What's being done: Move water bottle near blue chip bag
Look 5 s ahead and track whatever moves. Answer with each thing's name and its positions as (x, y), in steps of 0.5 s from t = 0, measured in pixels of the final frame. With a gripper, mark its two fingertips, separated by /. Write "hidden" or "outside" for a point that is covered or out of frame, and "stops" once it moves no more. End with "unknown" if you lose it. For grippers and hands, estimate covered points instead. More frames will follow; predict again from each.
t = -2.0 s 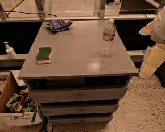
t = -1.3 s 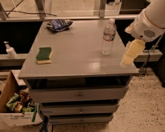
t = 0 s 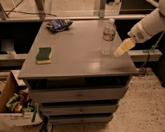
clear plastic water bottle: (108, 38) (108, 38) (108, 38) (108, 38) (109, 38) (108, 36) (106, 26) (105, 26) (101, 27) (96, 22) (92, 18)
robot gripper with yellow fingers: (116, 55)/(121, 37) (112, 53)/(117, 36) (108, 50)/(113, 35) (104, 48)/(109, 34) (104, 45)/(108, 35) (104, 41)/(108, 34) (102, 32)/(106, 25) (101, 33)/(104, 26) (98, 33)/(100, 26) (93, 28)/(96, 22) (88, 23)/(91, 17)

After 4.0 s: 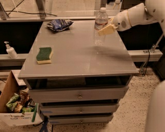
clear plastic water bottle: (101, 27) (96, 22) (92, 18) (87, 14) (81, 15) (76, 21) (73, 22) (68, 19) (67, 19) (67, 20) (67, 20)
robot gripper with yellow fingers: (98, 33)/(100, 26) (93, 28)/(96, 22) (88, 23)/(91, 17) (83, 19)/(86, 14) (77, 20)/(79, 14) (72, 26)/(75, 21) (68, 27)/(71, 22) (64, 25)/(67, 19) (63, 24)/(66, 18) (63, 25)/(66, 19) (63, 26)/(66, 20)

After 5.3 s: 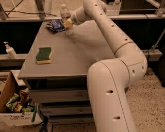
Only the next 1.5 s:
robot gripper with yellow fingers: (63, 26)/(66, 20) (64, 27)/(66, 19) (64, 31)/(66, 18) (67, 32)/(68, 18)

